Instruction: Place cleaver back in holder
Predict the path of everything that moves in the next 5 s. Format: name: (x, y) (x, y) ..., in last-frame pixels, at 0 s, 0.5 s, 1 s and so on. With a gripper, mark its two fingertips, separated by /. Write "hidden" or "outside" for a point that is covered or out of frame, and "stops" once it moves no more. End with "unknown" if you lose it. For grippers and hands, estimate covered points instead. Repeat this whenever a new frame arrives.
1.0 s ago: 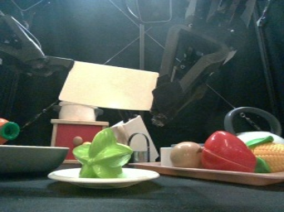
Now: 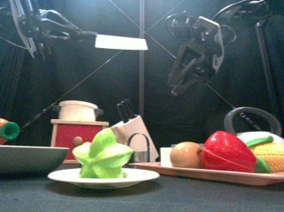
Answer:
toy cleaver with black handle: (114, 41) (119, 36) (110, 50) (96, 76) (93, 82) (93, 89) (95, 97) (98, 99) (100, 102) (101, 103) (102, 104)
robot's left gripper: (76, 42)/(74, 32) (89, 40)/(88, 32) (88, 42)/(88, 35) (72, 60)/(74, 55) (73, 65)/(75, 60) (74, 73)/(76, 69) (77, 76)/(80, 72) (83, 77)/(86, 74) (85, 79)/(87, 75) (87, 80)/(90, 77) (88, 80)/(90, 78)
robot's right gripper: (171, 78)/(176, 91) (169, 89)/(176, 101) (169, 92)/(177, 104) (167, 106)/(173, 114) (165, 116)/(166, 117) (156, 120)/(157, 121) (149, 125)/(150, 126) (148, 127)/(149, 128) stops

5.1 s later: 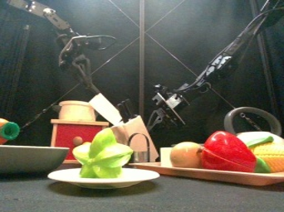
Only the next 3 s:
toy cleaver with black handle: (102, 104) (104, 106) (105, 105) (106, 107) (111, 113) (119, 119) (123, 123)
robot's left gripper: (88, 81)/(91, 78) (89, 83)/(91, 81) (92, 83)/(94, 80) (94, 83)/(96, 80) (99, 88)/(102, 85) (102, 91)/(109, 84) (105, 89)/(112, 83)
robot's right gripper: (147, 128)/(148, 129) (144, 131)/(145, 132) (141, 132)/(142, 133) stops

